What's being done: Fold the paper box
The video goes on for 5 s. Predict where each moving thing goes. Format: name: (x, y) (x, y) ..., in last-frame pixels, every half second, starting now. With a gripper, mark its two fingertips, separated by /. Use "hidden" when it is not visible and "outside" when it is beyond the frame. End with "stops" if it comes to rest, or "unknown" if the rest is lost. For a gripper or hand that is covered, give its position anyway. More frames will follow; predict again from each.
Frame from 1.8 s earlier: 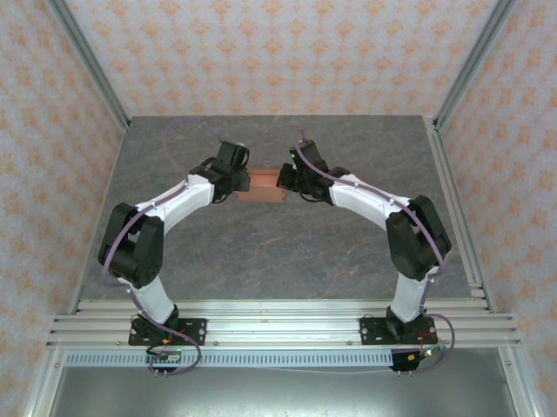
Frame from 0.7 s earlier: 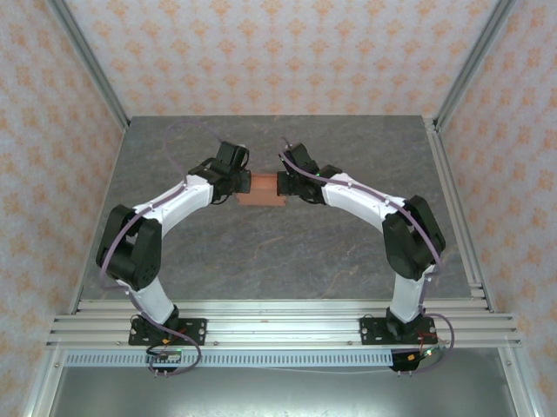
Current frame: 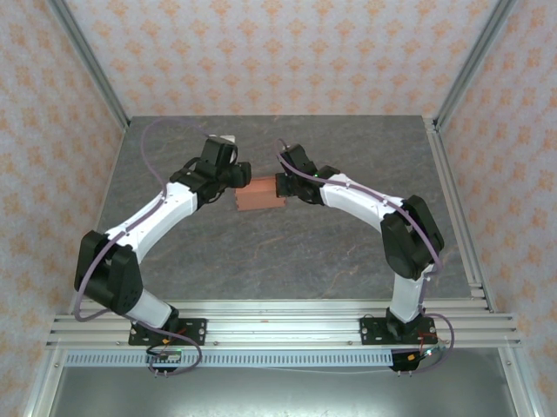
robot's left gripper: (226, 170)/(244, 170) (226, 177)/(242, 176) (230, 180)/(242, 178) (233, 179)/(244, 176) (234, 178)/(244, 176) (234, 177)/(244, 175) (235, 176)/(243, 175) (233, 181)/(241, 179) (234, 184)/(239, 181) stops
robot's right gripper: (285, 183)/(285, 183) (284, 183)/(285, 183) (284, 184)/(284, 184) (277, 186)/(286, 185) (272, 183)/(296, 181) (278, 175)/(296, 178) (278, 177)/(287, 178) (281, 179)/(286, 180) (281, 179)/(285, 180) (282, 180)/(285, 180) (284, 183)/(287, 184)

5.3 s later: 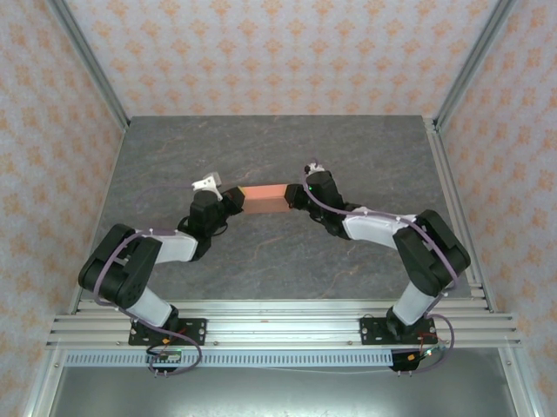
salmon-pink paper box: (265, 199) (265, 202) (259, 205) (258, 205) (259, 203) (265, 193) (267, 188) stops
robot's left gripper: (240, 192)/(241, 191) (236, 194)/(241, 193) (225, 195)/(232, 193) (219, 192)/(227, 189) (207, 186)/(215, 183) (187, 187)/(195, 184) (182, 189)/(191, 185) (157, 197)/(188, 183) (153, 202)/(185, 194) (166, 201)/(197, 198) (167, 195)/(197, 192)
robot's right gripper: (288, 190)/(292, 191) (287, 186)/(302, 186) (265, 182)/(282, 160) (261, 213)/(268, 187) (262, 206)/(265, 192) (265, 190)/(268, 179) (266, 208)/(271, 185) (287, 191)/(315, 172) (379, 187)/(411, 197) stops

